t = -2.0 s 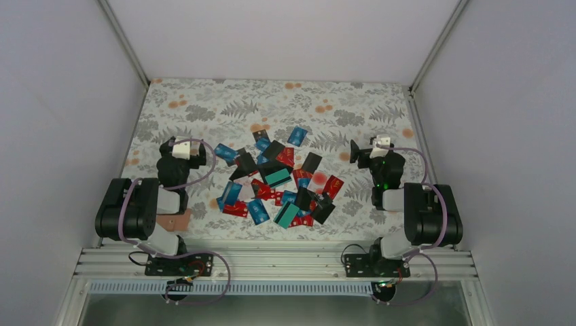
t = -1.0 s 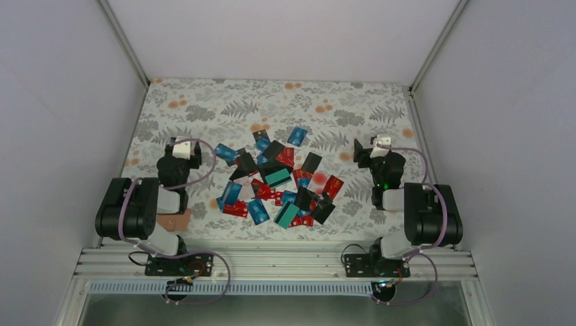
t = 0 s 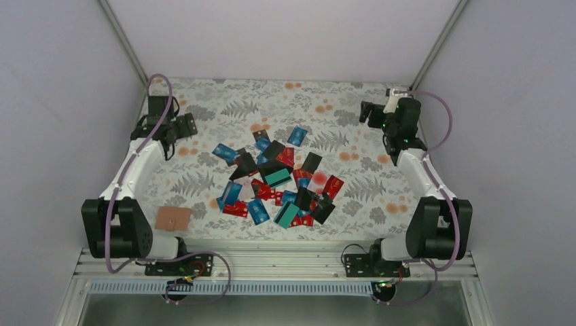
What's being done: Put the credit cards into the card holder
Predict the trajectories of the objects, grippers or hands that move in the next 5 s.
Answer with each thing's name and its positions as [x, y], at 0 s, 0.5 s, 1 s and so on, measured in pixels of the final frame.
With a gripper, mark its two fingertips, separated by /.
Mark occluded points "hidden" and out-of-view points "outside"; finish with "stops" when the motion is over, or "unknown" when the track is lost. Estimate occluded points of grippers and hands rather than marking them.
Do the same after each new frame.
tan leather card holder: [173, 219] [173, 219] [173, 219] [173, 219] [173, 219] [177, 208] [182, 196] hidden hidden [197, 181] [196, 180]
robot's left gripper: [161, 129]/[190, 122] [171, 184]/[196, 168] [181, 212]/[196, 196] [181, 214]/[191, 203] [182, 214]/[189, 206] [184, 212]/[187, 209] [189, 196]/[191, 194] [197, 177]/[198, 177] [189, 180]/[215, 171] [180, 195]/[196, 184] [183, 188]/[193, 180]
robot's right gripper: [363, 103]/[390, 106] [356, 108]/[379, 115] [344, 120]/[367, 126] [336, 129]/[358, 134] [337, 129]/[359, 133] [338, 132]/[361, 136] [336, 131]/[358, 135] [325, 134]/[346, 136] [308, 136]/[328, 135] [259, 149]/[274, 143] [221, 166]/[233, 160]

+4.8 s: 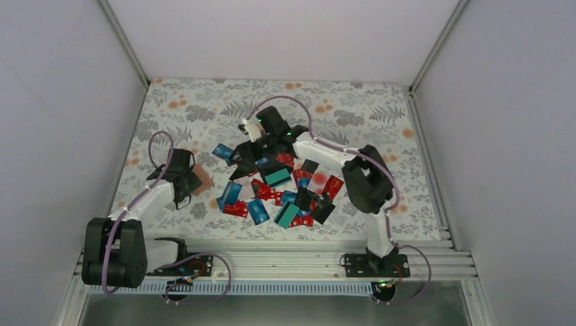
tan leather card holder: [196, 180] [196, 180] [196, 180] [195, 179] [193, 170] [215, 129] [238, 102] [245, 103] [251, 105] [260, 109] [268, 112]
robot's left gripper: [182, 191]/[193, 181] [187, 185]/[193, 180] [188, 184]/[192, 182] [188, 184]/[191, 181] [175, 174]/[193, 161] [171, 141]/[193, 131] [205, 111]/[220, 114] [231, 100]/[235, 103] [243, 101]/[244, 103] [262, 114]/[262, 115] [264, 110]/[266, 115]
robot's right gripper: [230, 160]/[241, 154] [212, 172]/[221, 168] [206, 177]/[213, 175] [208, 178]/[210, 177] [206, 172]/[207, 172] [221, 130]/[222, 129] [255, 106]/[256, 105] [258, 111]/[258, 110] [270, 118]/[272, 107] [277, 122]/[275, 113] [275, 122]/[274, 121]

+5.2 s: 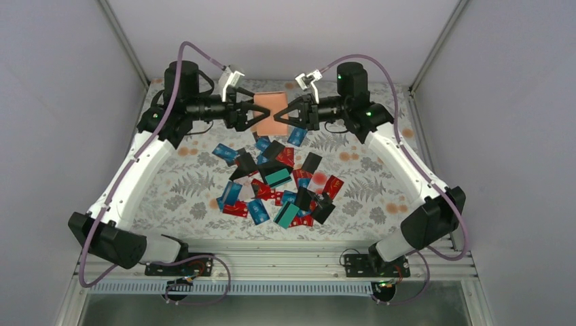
tan leather card holder: [271, 113] [274, 105] [279, 101] [285, 101] [285, 101] [283, 102] [289, 107] [294, 115] [293, 119] [284, 114] [286, 115]
robot's left gripper: [259, 99]/[269, 113] [262, 98]/[279, 109] [260, 97]/[275, 104] [265, 93]/[280, 100] [263, 93]/[278, 99] [211, 95]/[227, 98] [220, 104]/[242, 112] [225, 111]/[251, 124] [238, 120]/[259, 133] [256, 117]/[270, 128] [255, 105]/[265, 113]
robot's right gripper: [275, 118]/[275, 116] [278, 107]/[279, 106] [280, 104]/[282, 103] [283, 103]/[284, 103] [284, 103]/[285, 103] [285, 103]/[287, 103] [291, 111]/[293, 110] [297, 118]/[298, 118] [296, 122]/[297, 122] [287, 117]/[288, 117] [290, 119]/[290, 118]

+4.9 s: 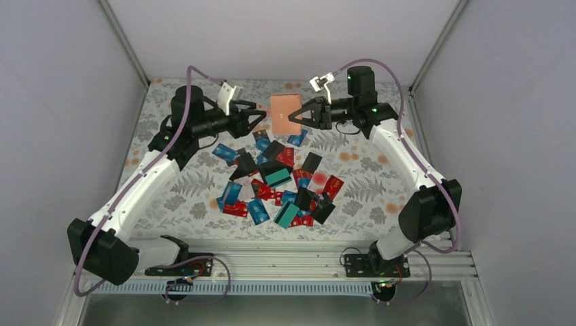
tan leather card holder: [286, 114] [287, 118] [287, 118] [287, 117] [286, 117] [281, 115] [272, 118] [261, 122] [233, 135] [221, 152] [211, 168]
robot's left gripper: [256, 106]/[265, 114] [261, 110]/[268, 120] [268, 112]/[271, 121] [271, 116]/[273, 122] [274, 120]/[274, 121] [266, 111]/[267, 112] [259, 114]/[259, 115] [252, 118]/[252, 119] [224, 131]/[225, 131] [216, 145]/[217, 145] [204, 161]/[204, 161]
robot's right gripper: [290, 118]/[290, 116] [291, 122]/[291, 120] [291, 123]/[290, 121] [290, 123]/[289, 122] [290, 125]/[287, 121] [283, 120]/[288, 113] [283, 119]/[292, 117] [281, 121]/[293, 121] [267, 143]/[277, 142] [258, 155]/[266, 154] [248, 167]/[255, 165]

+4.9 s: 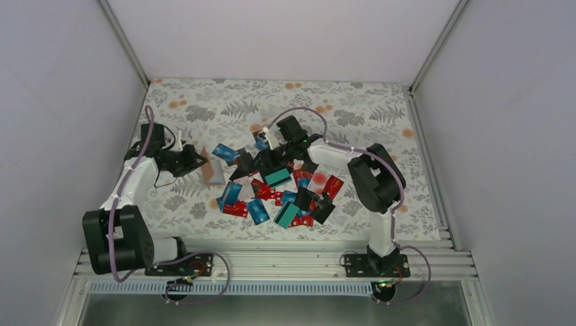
robot's left gripper: [205, 161]/[206, 161] [191, 170]/[193, 169] [172, 169]/[187, 162] [208, 158]/[227, 158] [270, 193]/[283, 199] [278, 212]/[282, 214] [276, 220]/[278, 221] [278, 219]/[280, 220] [280, 218]/[281, 219] [274, 213]/[278, 215] [270, 212]/[273, 213]
robot's right gripper: [250, 167]/[257, 166] [236, 163]/[241, 161] [238, 168]/[244, 166] [258, 174]/[265, 171] [291, 201]/[300, 199] [296, 201]/[304, 201] [297, 206]/[303, 206] [295, 208]/[302, 208] [294, 211]/[299, 212] [297, 207]/[303, 207] [297, 205]/[304, 206]

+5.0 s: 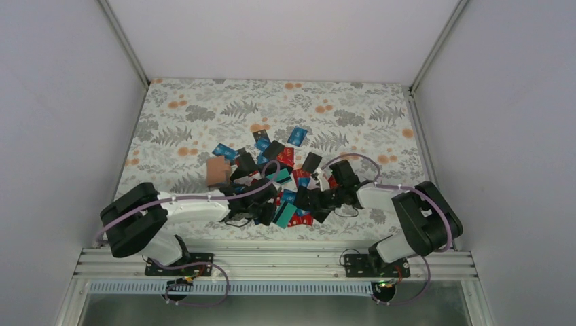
teal card with black stripe: [284, 214] [286, 214] [287, 215] [287, 216] [288, 217] [288, 220] [285, 223] [284, 226] stops
robot's left gripper: [270, 212]/[274, 213] [277, 210]/[279, 211] [277, 210]/[279, 212] [277, 211]/[280, 213] [279, 213]/[281, 214] [282, 213]/[284, 215] [283, 214]/[285, 215] [280, 218]/[282, 219] [280, 218]/[282, 219] [271, 219]/[274, 220] [267, 222]/[278, 231]
robot's right gripper: [297, 206]/[304, 206] [292, 204]/[299, 205] [292, 205]/[299, 206] [296, 208]/[303, 209] [297, 211]/[304, 212] [295, 213]/[301, 214] [293, 217]/[297, 218] stops

